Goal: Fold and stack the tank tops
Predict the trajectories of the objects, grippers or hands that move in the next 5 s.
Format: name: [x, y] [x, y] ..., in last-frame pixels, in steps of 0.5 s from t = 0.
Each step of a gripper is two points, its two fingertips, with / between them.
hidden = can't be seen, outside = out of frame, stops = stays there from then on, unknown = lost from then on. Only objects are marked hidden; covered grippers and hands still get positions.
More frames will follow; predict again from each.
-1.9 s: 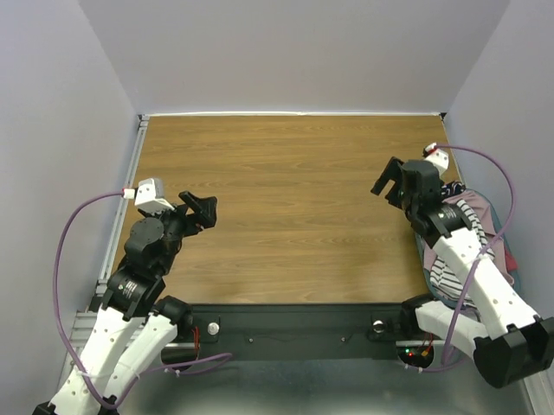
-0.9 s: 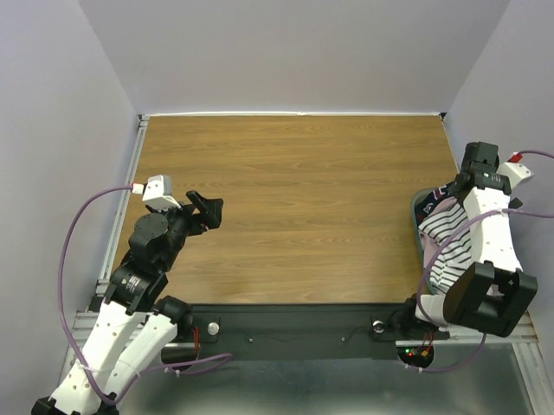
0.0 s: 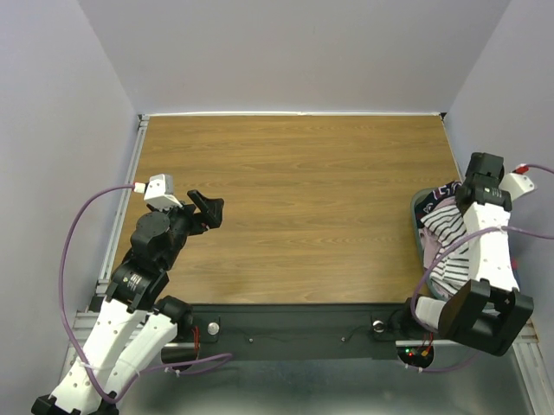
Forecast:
black-and-white striped tank top: [460, 246] [425, 158] [271, 197] [266, 198] [266, 198] [268, 198] [294, 192] [296, 197] [290, 201] [291, 203] [291, 205]
robot's left gripper: [195, 205]/[223, 199] [192, 205]/[220, 198] [205, 207]/[230, 197] [220, 223]/[241, 209] [212, 181]/[229, 166] [223, 180]/[224, 179] [236, 220]/[236, 220] [221, 220]/[235, 208] [253, 159]/[269, 154] [268, 174]/[285, 173] [276, 169]/[294, 169]
robot's right gripper: [473, 212]/[473, 212] [431, 123]/[431, 123] [304, 184]/[329, 187] [310, 186]/[333, 190] [293, 172]/[310, 175] [302, 176]/[302, 176] [342, 143]/[342, 143] [347, 148]/[347, 148] [334, 180]/[334, 180] [344, 212]/[344, 212] [346, 216]/[346, 216]

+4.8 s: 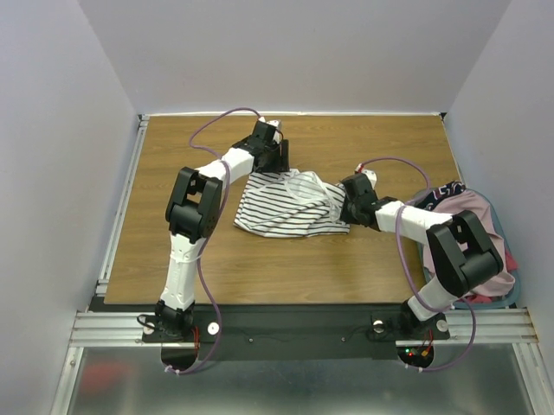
black-and-white striped tank top: [291, 205] [291, 206] [291, 204] [296, 172] [290, 197] [283, 222] [282, 231] [282, 231] [282, 231] [289, 213] [293, 200]
robot's left gripper: [271, 170]/[289, 169] [283, 172]/[301, 173] [285, 168]/[285, 168] [261, 117]/[261, 117] [224, 100]/[224, 100] [235, 97]/[235, 97] [237, 138]/[250, 130] [224, 142]/[230, 137] [241, 186]/[244, 184] [245, 166]/[248, 164] [243, 160]/[254, 153]
robot's right gripper: [346, 215]/[346, 215] [345, 215]/[345, 215] [345, 198]/[345, 198] [357, 156]/[357, 156] [422, 81]/[422, 81] [339, 101]/[339, 101] [315, 128]/[337, 131] [335, 142]/[351, 147] [339, 178]/[345, 180] [340, 159]/[341, 160] [341, 139]/[357, 143]

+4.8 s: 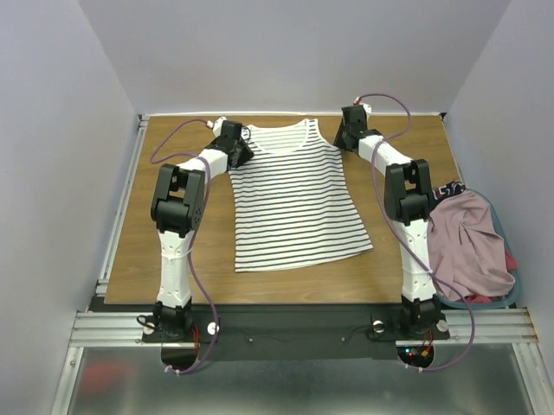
black-and-white striped tank top: [293, 200] [293, 200] [293, 200] [293, 200] [293, 200] [293, 200] [297, 201] [298, 201] [295, 203] [270, 209] [274, 208]
robot's left gripper: [244, 160]/[251, 155] [232, 144]/[243, 137] [219, 164]/[225, 160] [222, 165]/[228, 162] [222, 167]/[227, 164] [222, 167]/[227, 164] [221, 173]/[231, 167] [221, 180]/[229, 175] [222, 177]/[222, 177] [202, 169]/[202, 169] [219, 158]/[219, 158]
robot's right gripper: [340, 141]/[347, 143] [329, 140]/[345, 143] [246, 214]/[256, 211] [227, 251]/[235, 246] [228, 260]/[237, 255] [235, 265]/[237, 264] [255, 273]/[255, 273] [254, 276]/[255, 275] [252, 276]/[252, 276] [222, 277]/[222, 277] [239, 273]/[239, 273]

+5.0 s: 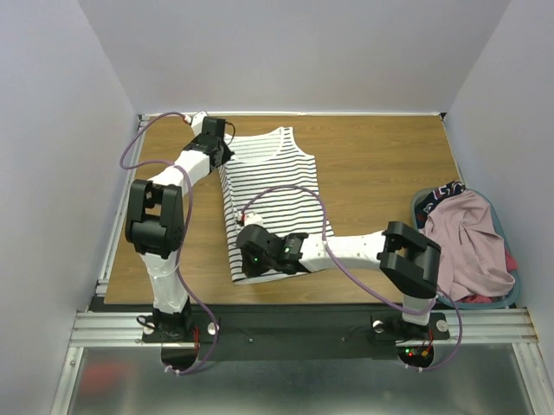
robot's left gripper: [223, 156]/[223, 156] [243, 164]/[243, 164] [249, 165]/[249, 165] [251, 165]/[259, 162] [255, 162]/[264, 158] [263, 193]/[269, 190] [261, 186]/[267, 183] [258, 179]/[266, 176] [281, 192]/[291, 191] [294, 253]/[306, 254] [304, 276]/[315, 279]
robot's right gripper: [243, 271]/[243, 271] [259, 271]/[259, 271] [266, 270]/[266, 270] [270, 272]/[280, 270] [287, 230]/[303, 229] [314, 208]/[327, 210] [316, 238]/[328, 240] [297, 254]/[310, 256] [325, 193]/[334, 197] [321, 183]/[330, 186] [324, 184]/[328, 185]

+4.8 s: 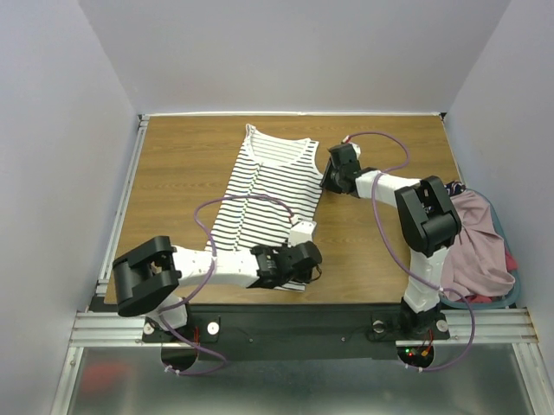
black-and-white striped tank top: [267, 212] [267, 212] [267, 212] [267, 212] [272, 214] [279, 218] [279, 218] [279, 218] [287, 216] [294, 214] [293, 214]
robot's left gripper: [300, 268]/[312, 271] [306, 278]/[318, 282] [302, 281]/[313, 285] [303, 285]/[306, 286] [314, 288]/[314, 288] [328, 293]/[328, 293] [325, 293]/[325, 293] [325, 293]/[325, 293] [326, 285]/[326, 285] [342, 281]/[342, 281] [319, 280]/[319, 280]
robot's right gripper: [322, 183]/[328, 185] [326, 184]/[328, 184] [326, 183]/[328, 184] [327, 182]/[328, 182] [332, 180]/[332, 180] [345, 180]/[349, 182] [335, 182]/[341, 185] [332, 183]/[336, 185] [337, 177]/[337, 177] [349, 175]/[349, 175] [341, 170]/[341, 170]

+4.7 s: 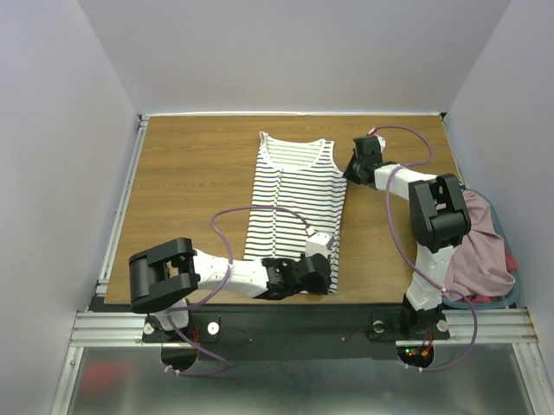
black-and-white striped tank top: [296, 214] [291, 214] [285, 214] [282, 215] [281, 218] [280, 219] [282, 215] [284, 209] [291, 199] stops
robot's left gripper: [330, 281]/[330, 281] [312, 280]/[312, 280] [291, 282]/[291, 282] [284, 282]/[284, 282] [280, 284]/[280, 284] [267, 275]/[279, 272] [239, 186]/[249, 180] [252, 170]/[262, 168] [257, 156]/[268, 153] [245, 180]/[256, 175] [253, 267]/[265, 261]
robot's right gripper: [348, 174]/[348, 174] [329, 163]/[329, 163] [303, 167]/[303, 167] [295, 166]/[295, 166] [293, 168]/[294, 169] [285, 160]/[302, 165] [299, 173]/[315, 177] [301, 162]/[313, 163] [297, 150]/[316, 152] [317, 163]/[338, 167] [336, 250]/[353, 255]

